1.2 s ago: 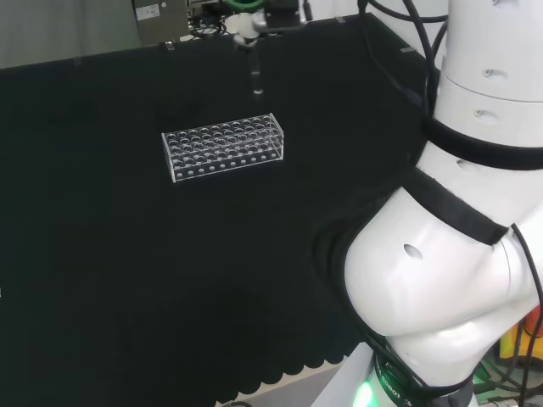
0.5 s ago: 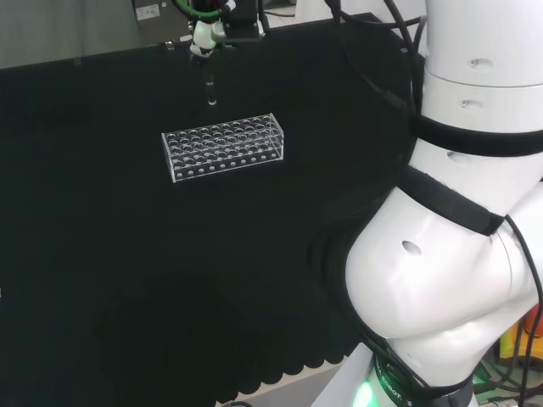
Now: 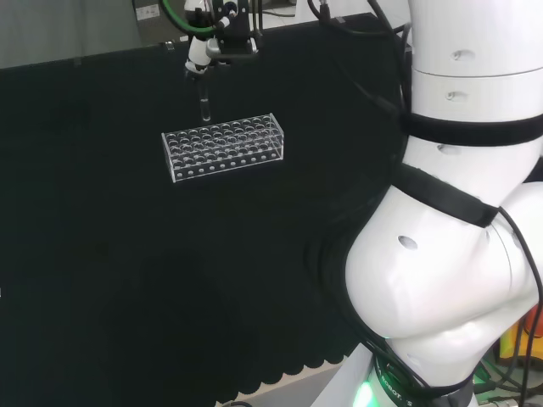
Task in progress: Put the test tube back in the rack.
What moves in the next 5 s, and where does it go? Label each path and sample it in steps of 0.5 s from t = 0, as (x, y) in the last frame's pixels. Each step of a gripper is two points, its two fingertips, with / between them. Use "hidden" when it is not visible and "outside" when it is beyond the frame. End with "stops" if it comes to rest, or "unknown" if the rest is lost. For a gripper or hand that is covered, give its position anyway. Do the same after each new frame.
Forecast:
clear test tube: (204, 97) (204, 107) (205, 114) (206, 121) (206, 123) (207, 128) (209, 134) (209, 138) (208, 141) (207, 146) (205, 151)
robot gripper: (196, 78)/(209, 75) (198, 89)/(210, 86) (199, 96)/(211, 93) (199, 102)/(212, 99) (199, 104)/(211, 100) (200, 109)/(213, 105) (203, 116)/(215, 113) (203, 121)/(216, 117) (201, 124)/(214, 121) (200, 130)/(213, 127) (199, 136)/(211, 132)

